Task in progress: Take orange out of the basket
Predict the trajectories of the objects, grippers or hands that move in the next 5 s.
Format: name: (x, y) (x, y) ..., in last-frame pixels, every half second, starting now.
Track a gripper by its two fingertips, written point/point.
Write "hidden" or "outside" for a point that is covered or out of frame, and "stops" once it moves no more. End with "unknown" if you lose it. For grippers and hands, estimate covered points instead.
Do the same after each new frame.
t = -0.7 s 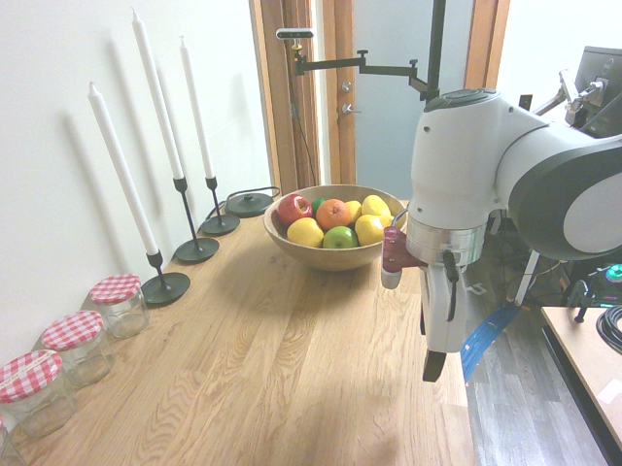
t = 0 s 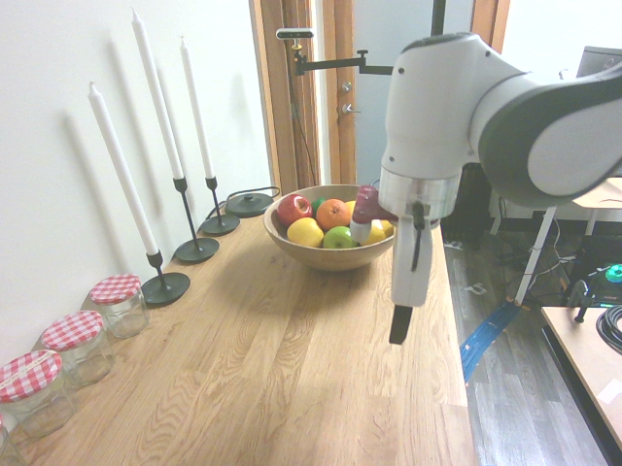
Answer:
orange: (333, 216) (333, 216) (333, 216) (333, 216) (333, 216) (333, 215) (333, 214) (307, 210) (274, 206) (284, 266) (294, 326)
robot gripper: (396, 342)/(398, 300) (366, 273)/(377, 244) (337, 205)/(355, 188) (326, 191)/(346, 179) (327, 214)/(347, 201) (328, 224)/(345, 211) (327, 224)/(343, 211) (300, 223)/(318, 205) (267, 222)/(287, 197) (278, 284)/(294, 255) (290, 347)/(302, 313)

